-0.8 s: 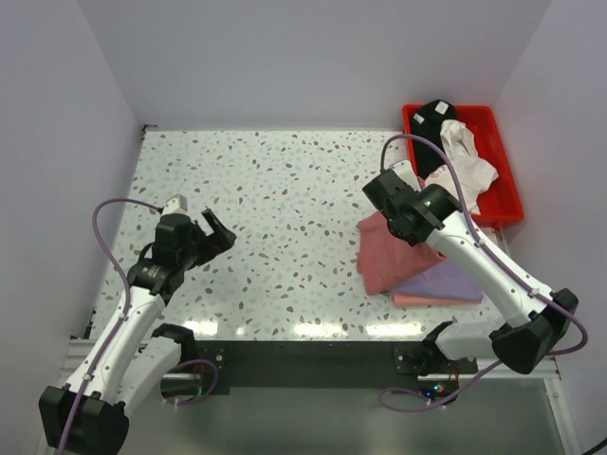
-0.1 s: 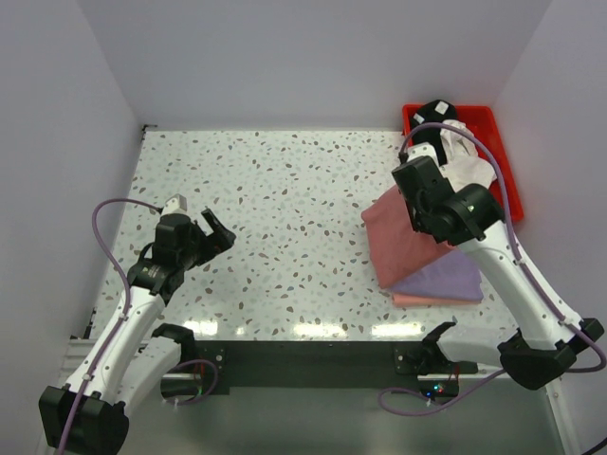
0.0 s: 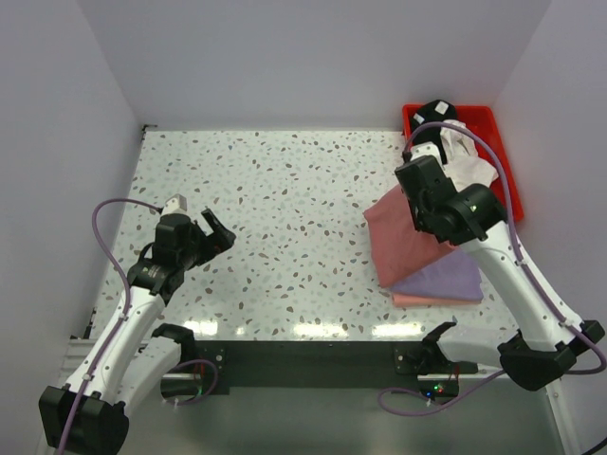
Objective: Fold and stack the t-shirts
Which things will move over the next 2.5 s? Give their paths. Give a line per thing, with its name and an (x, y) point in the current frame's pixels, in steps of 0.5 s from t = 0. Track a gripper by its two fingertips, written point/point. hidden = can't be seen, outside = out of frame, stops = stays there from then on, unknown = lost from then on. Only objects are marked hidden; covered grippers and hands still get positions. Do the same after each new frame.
folded dusty-red t-shirt: (408, 235) (418, 242) (425, 247) (427, 248) stops
robot's left gripper: (207, 250)/(234, 234) (207, 250)/(233, 235) (207, 251)/(233, 235) (207, 251)/(233, 235) (207, 251)/(233, 235) (192, 247)/(220, 229)
robot's right gripper: (429, 213)/(430, 213) (455, 227)/(455, 227) (468, 231)/(468, 231) (473, 239)/(474, 239) (461, 244)/(498, 243) (430, 200)/(465, 210)

